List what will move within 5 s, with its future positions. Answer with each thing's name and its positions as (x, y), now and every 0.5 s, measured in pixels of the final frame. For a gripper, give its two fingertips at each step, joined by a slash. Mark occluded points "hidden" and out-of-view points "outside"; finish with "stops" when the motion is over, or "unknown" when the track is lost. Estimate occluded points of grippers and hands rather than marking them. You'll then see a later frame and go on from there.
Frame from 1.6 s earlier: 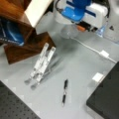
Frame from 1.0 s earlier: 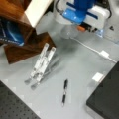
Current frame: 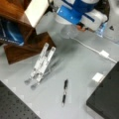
gripper: (65, 16)/(81, 27) (60, 13)/(75, 25) (52, 6)/(66, 18) outside/(58, 6) outside outside/(53, 1) outside/(54, 2) outside/(55, 3) outside/(56, 1) outside/(56, 0) outside

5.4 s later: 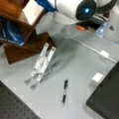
cream notebook: (36, 6) (38, 8) (41, 11) (45, 13) (53, 18) (56, 31) (53, 45) (50, 51) (46, 53) (43, 54) (42, 54)
gripper: outside outside outside outside (67, 2)/(68, 3) (70, 17)/(71, 18) (64, 39)/(65, 39) (62, 44)/(63, 44) (58, 44)/(59, 44) (51, 45)/(52, 45) (50, 45)/(51, 45)

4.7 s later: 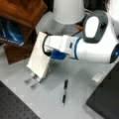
cream notebook: (41, 54) (42, 54) (43, 53) (43, 54) (40, 64) stops
gripper: (50, 45)/(51, 45) (50, 45)/(51, 46) (53, 45)/(54, 46) (54, 45)/(55, 45) (52, 44)/(58, 46) (50, 43)/(61, 47) (58, 42)/(70, 47) (68, 34)/(81, 42) (79, 28)/(93, 37) (94, 26)/(108, 35) (100, 23)/(113, 31)

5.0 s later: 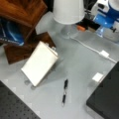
gripper: (100, 23)/(113, 31) (100, 23)/(113, 31) (102, 28)/(114, 34) (104, 35)/(108, 37) (105, 39)/(105, 39) (104, 45)/(104, 45) (104, 48)/(104, 48) (103, 49)/(103, 49) (101, 50)/(101, 50) (99, 51)/(99, 51) (99, 51)/(99, 51)

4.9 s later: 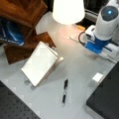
gripper: (99, 51)/(99, 51) (100, 47)/(100, 47) (104, 44)/(104, 44) (107, 40)/(107, 40) (108, 39)/(108, 39) (106, 36)/(115, 40) (103, 42)/outside (97, 49)/(117, 54) (94, 48)/(112, 52) (87, 52)/(102, 54) (87, 59)/(99, 58)

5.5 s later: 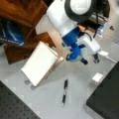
gripper: (88, 64)/(98, 63) (88, 68)/(98, 67) (89, 70)/(99, 68) (93, 72)/(103, 70) (97, 75)/(106, 73) (100, 76)/(110, 74) (101, 76)/(109, 74) (103, 76)/(105, 75) (104, 76)/(104, 75) (104, 74)/(105, 74) (106, 73)/(107, 72)

